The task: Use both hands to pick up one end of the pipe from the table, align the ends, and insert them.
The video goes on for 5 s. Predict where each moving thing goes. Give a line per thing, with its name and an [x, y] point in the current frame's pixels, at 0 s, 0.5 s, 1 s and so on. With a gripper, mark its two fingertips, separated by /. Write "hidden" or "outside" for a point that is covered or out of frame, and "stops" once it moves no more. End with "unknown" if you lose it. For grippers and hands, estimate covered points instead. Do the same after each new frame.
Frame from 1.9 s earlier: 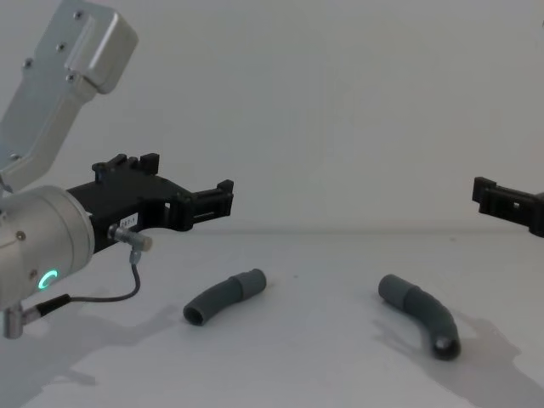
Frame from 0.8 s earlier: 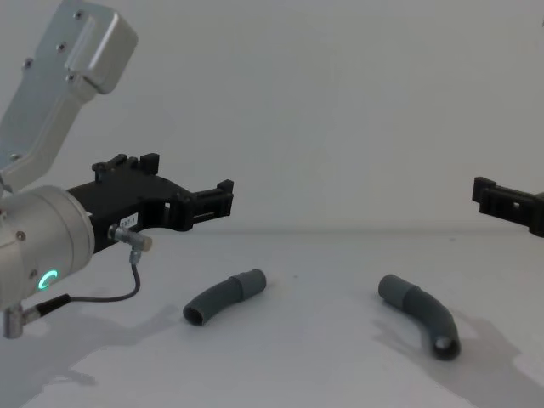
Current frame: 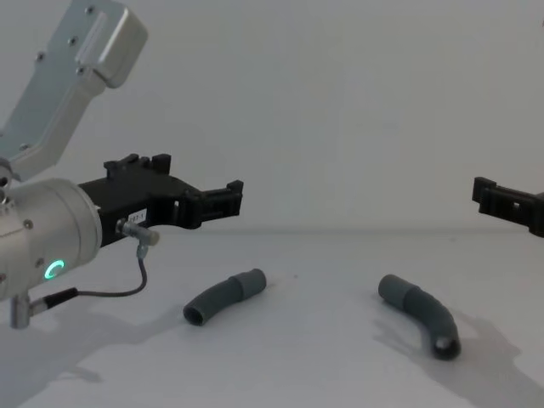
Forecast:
left gripper: [163, 166]/[237, 196] [180, 185]/[247, 213] [181, 203]/[242, 225] [185, 221]/[243, 239] [192, 233]/[248, 251] [198, 245]/[253, 263] [201, 258]/[253, 276] [204, 263]/[256, 282] [207, 275]/[258, 295] [217, 282]/[254, 298] [230, 288]/[246, 298]

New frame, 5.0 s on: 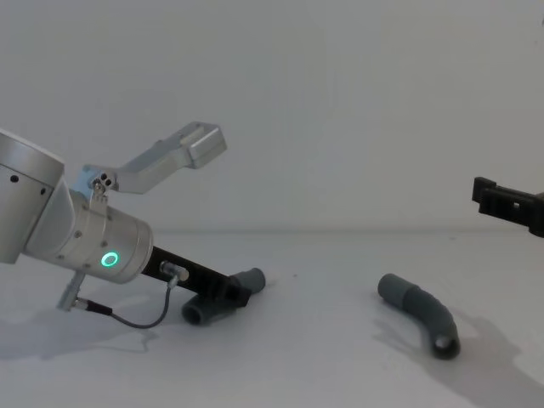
right gripper: [479, 190]/[542, 177] [479, 190]/[542, 177] [453, 201]/[531, 187] [410, 238]/[480, 219] [403, 259]/[472, 241] [396, 281]/[464, 263] [389, 300]/[457, 282] [386, 310]/[453, 292] [382, 321]/[450, 302] [389, 321]/[439, 306] [403, 320]/[426, 309]

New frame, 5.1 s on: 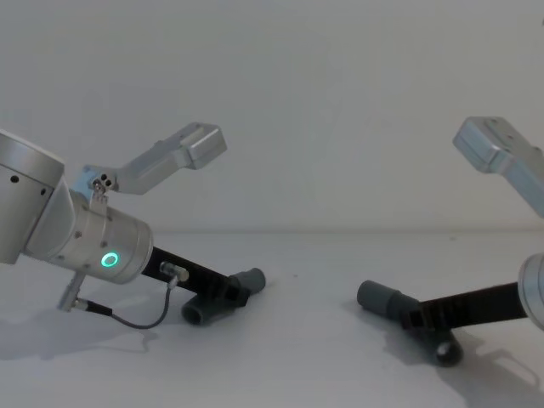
gray hose with white connector: [229, 292] [229, 288] [234, 244] [244, 210] [255, 212] [255, 225] [260, 229] [265, 233] [271, 235] [274, 236] [278, 237]
gray hose with wide cuff: [413, 316] [412, 308] [418, 268] [439, 237] [460, 255] [460, 264] [451, 264] [444, 264] [441, 261] stops
left gripper: [230, 288]/[246, 298] [231, 282]/[246, 294] [237, 239]/[250, 252] [245, 202]/[259, 219] [254, 203]/[268, 224] [252, 214]/[263, 239] [256, 217]/[265, 243] [260, 220]/[269, 247] [266, 221]/[276, 249] [269, 223]/[278, 250] [272, 223]/[282, 250]
right gripper: [405, 320]/[423, 309] [405, 313]/[423, 303] [411, 275]/[434, 263] [432, 245]/[453, 227] [456, 265]/[468, 241] [454, 273]/[464, 248] [444, 273]/[455, 248] [436, 273]/[446, 248] [433, 271]/[443, 246] stops

